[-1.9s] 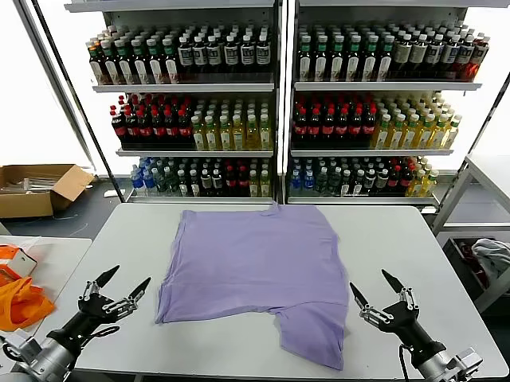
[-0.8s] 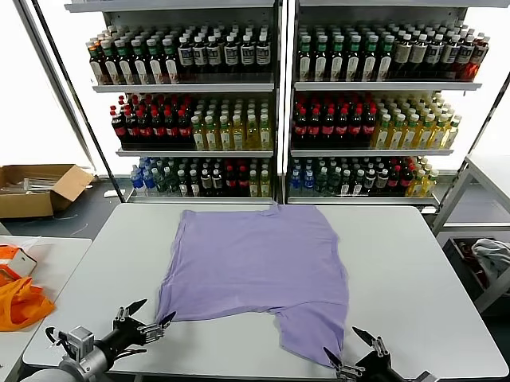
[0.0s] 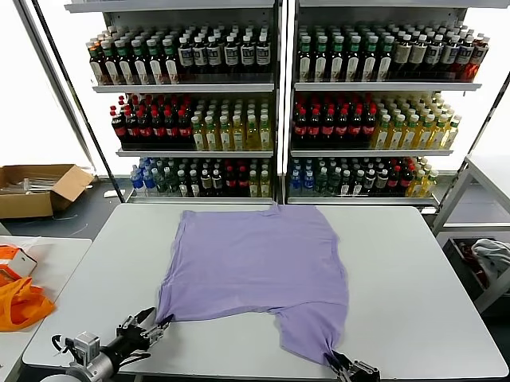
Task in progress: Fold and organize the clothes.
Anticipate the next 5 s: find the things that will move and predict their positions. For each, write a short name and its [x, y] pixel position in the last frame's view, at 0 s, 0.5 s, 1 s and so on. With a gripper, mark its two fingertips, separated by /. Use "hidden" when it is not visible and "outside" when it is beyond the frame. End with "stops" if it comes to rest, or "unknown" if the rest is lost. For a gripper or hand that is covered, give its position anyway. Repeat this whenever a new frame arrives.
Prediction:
purple T-shirt: [260, 270] [261, 271] [258, 273] [257, 287] [257, 285] [259, 273] [257, 268] [257, 268] [256, 268] [255, 269] [251, 277]
robot's left gripper: [154, 309]/[171, 315] [165, 312]/[167, 313] [159, 306]/[160, 307] [147, 327]/[149, 328] [148, 310]/[150, 311] [157, 287]/[159, 287] [160, 266]/[164, 268] [147, 269]/[166, 277] [150, 289]/[170, 297] [159, 297]/[165, 299] [160, 313]/[162, 314]
robot's right gripper: [329, 357]/[327, 358] [326, 352]/[324, 353] [325, 359]/[323, 360] [332, 364]/[330, 365] [342, 314]/[339, 315] [343, 267]/[342, 267] [330, 253]/[322, 256] [352, 268]/[326, 274] [344, 300]/[322, 306] [329, 310]/[323, 312] [329, 323]/[327, 324]

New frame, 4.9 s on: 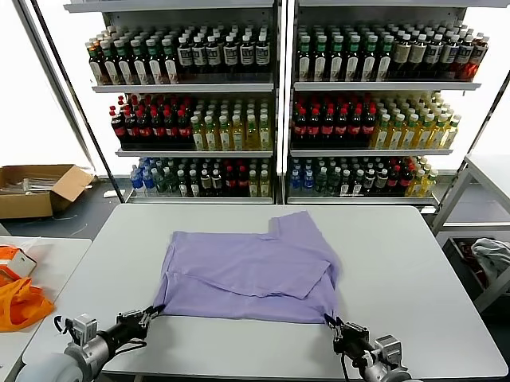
purple T-shirt: [252, 275] [250, 288] [247, 301] [246, 304] [245, 304] [245, 304] [245, 304] [245, 304] [245, 304] [245, 304] [244, 312]
robot's left gripper: [161, 309]/[163, 309] [150, 335]/[152, 336] [138, 336]/[144, 337] [122, 313]/[146, 322] [124, 287]/[151, 299] [127, 267]/[151, 276] [142, 259]/[165, 266] [152, 256]/[173, 262] [163, 260]/[170, 262] [163, 255]/[164, 256] [158, 255]/[160, 256]
robot's right gripper: [328, 319]/[326, 319] [332, 341]/[329, 342] [343, 326]/[326, 334] [352, 284]/[323, 297] [336, 241]/[313, 253] [316, 219]/[295, 228] [305, 221]/[285, 229] [302, 231]/[284, 238] [294, 234]/[288, 237] [292, 228]/[290, 228] [304, 241]/[302, 242]

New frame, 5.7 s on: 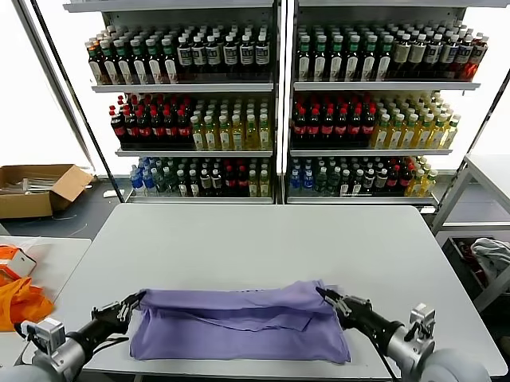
purple T-shirt: [241, 324] [242, 326] [242, 326] [242, 326] [242, 326] [226, 326] [190, 321] [143, 313] [159, 316] [167, 318] [169, 320]
robot's left gripper: [143, 292]/[144, 293] [127, 304]/[140, 308] [120, 316]/[151, 321] [126, 316]/[158, 314] [138, 323]/[162, 320] [136, 320]/[141, 319] [58, 298]/[61, 298] [48, 261]/[50, 261] [133, 273]/[135, 273] [179, 294]/[181, 294] [196, 304]/[207, 306]
robot's right gripper: [317, 295]/[315, 296] [340, 294]/[328, 298] [397, 281]/[365, 287] [405, 286]/[372, 291] [405, 283]/[371, 286] [409, 280]/[375, 281] [413, 276]/[379, 277] [416, 278]/[382, 278] [416, 280]/[381, 280] stops

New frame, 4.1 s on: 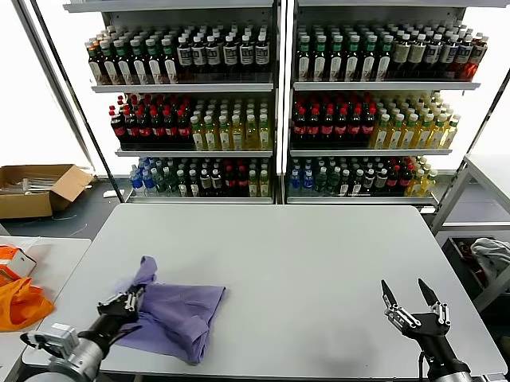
purple T-shirt: [166, 317] [168, 318] [170, 320] [170, 320] [170, 320] [170, 320] [171, 319] [123, 309] [64, 294] [113, 289] [202, 295]
robot's left gripper: [145, 278]/[147, 278] [186, 297]/[188, 297] [195, 303]/[210, 305] [155, 275]/[187, 279] [121, 292]/[152, 291] [121, 300]/[150, 299] [136, 301]/[149, 299] [103, 287]/[105, 287] [15, 262]/[17, 261] [125, 266]/[127, 265] [238, 274]/[239, 273]

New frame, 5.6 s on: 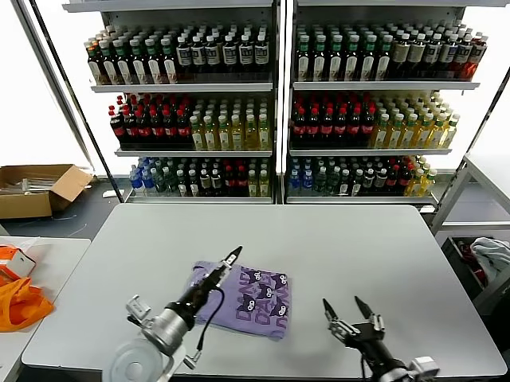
purple T-shirt: [238, 300] [242, 300] [245, 300] [258, 301] [265, 302] stops
robot's left gripper: [234, 259]/[243, 250] [174, 249]/[191, 239] [168, 239]/[181, 227] [170, 239]/[181, 225] [167, 240]/[178, 226] [167, 243]/[178, 229] [170, 242]/[180, 228] [167, 246]/[179, 233] [162, 244]/[176, 232] [125, 252]/[152, 247] [96, 261]/[130, 259]
robot's right gripper: [353, 298]/[323, 299] [295, 308]/[268, 310] [286, 315]/[276, 317] [315, 301]/[313, 302] [325, 284]/[307, 289] [307, 285]/[278, 291] [289, 270]/[259, 276] [274, 286]/[245, 295] [302, 258]/[270, 266] [386, 251]/[351, 254] [421, 258]/[385, 259]

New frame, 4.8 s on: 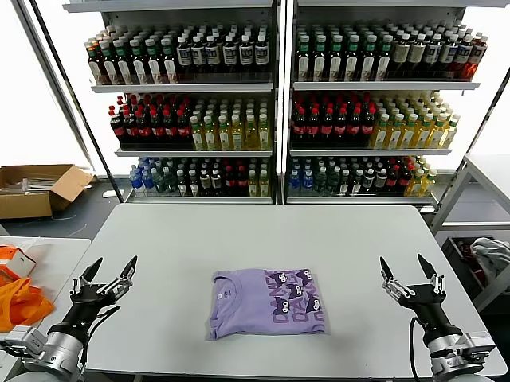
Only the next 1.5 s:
robot's left gripper: [105, 258]/[137, 256] [90, 263]/[126, 263] [94, 267]/[131, 269] [98, 267]/[136, 272]
robot's right gripper: [415, 255]/[379, 256] [420, 260]/[384, 263] [409, 266]/[373, 272] [414, 267]/[377, 274]

